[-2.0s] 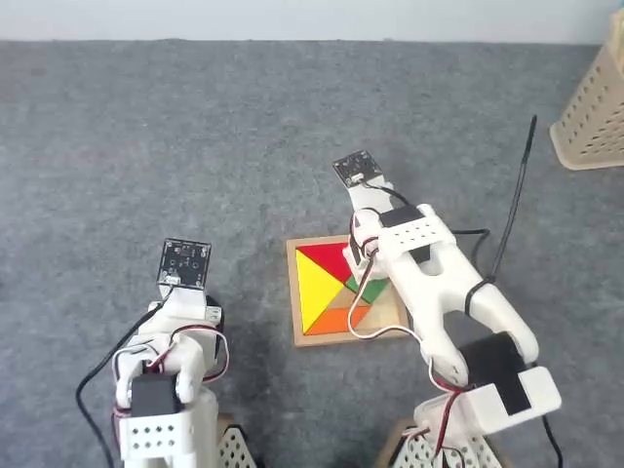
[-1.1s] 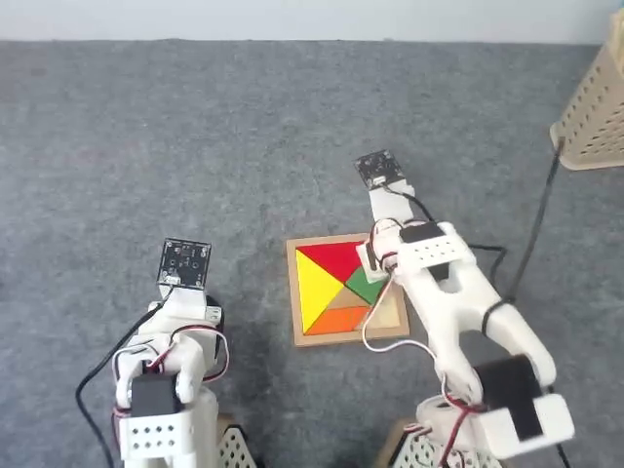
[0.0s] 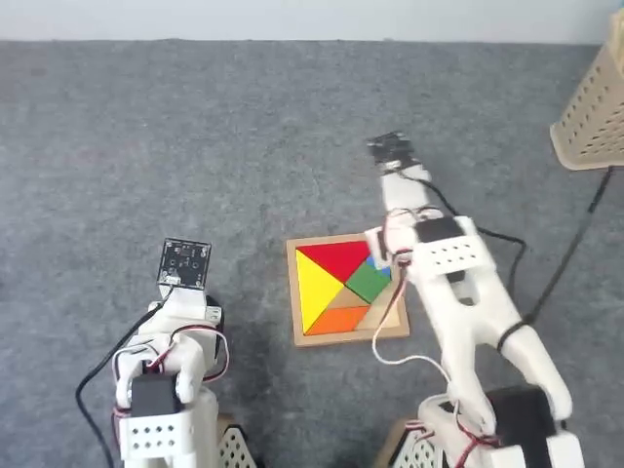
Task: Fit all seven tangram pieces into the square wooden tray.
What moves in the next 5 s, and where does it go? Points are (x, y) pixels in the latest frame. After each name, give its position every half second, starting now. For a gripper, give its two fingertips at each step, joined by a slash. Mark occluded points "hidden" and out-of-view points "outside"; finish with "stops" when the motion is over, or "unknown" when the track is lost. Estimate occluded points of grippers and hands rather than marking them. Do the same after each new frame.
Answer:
purple triangle piece: hidden (427, 265) hidden hidden hidden hidden hidden (354, 299) (371, 310) (380, 313) (381, 313)
right gripper: (385, 252)/(406, 246) (425, 246)/(447, 244) (426, 252)/(448, 243) (427, 263)/(446, 243) (427, 272)/(441, 246) (429, 260)/(447, 240) (404, 276)/(412, 256) (372, 299)/(367, 276) (380, 318)/(364, 298) (387, 322)/(369, 301) (379, 310)/(370, 285)

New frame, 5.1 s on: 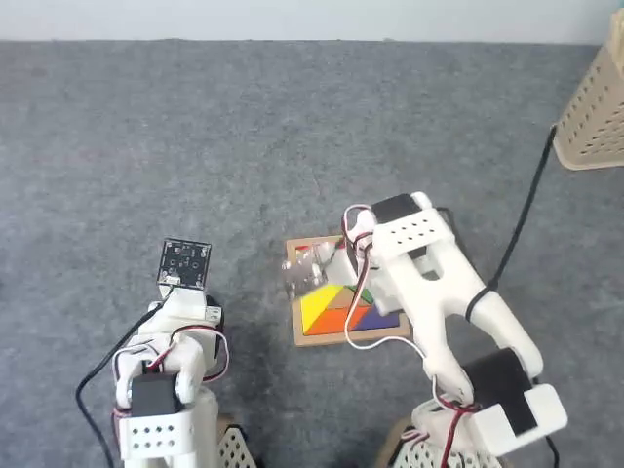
right gripper: (377, 307)/(371, 282) (375, 313)/(381, 289) (383, 317)/(397, 295) (409, 319)/(423, 299) (434, 321)/(449, 304) (448, 313)/(464, 300) (456, 298)/(472, 291) (463, 284)/(480, 282) (456, 276)/(468, 275) (446, 300)/(457, 300) (441, 320)/(451, 319)

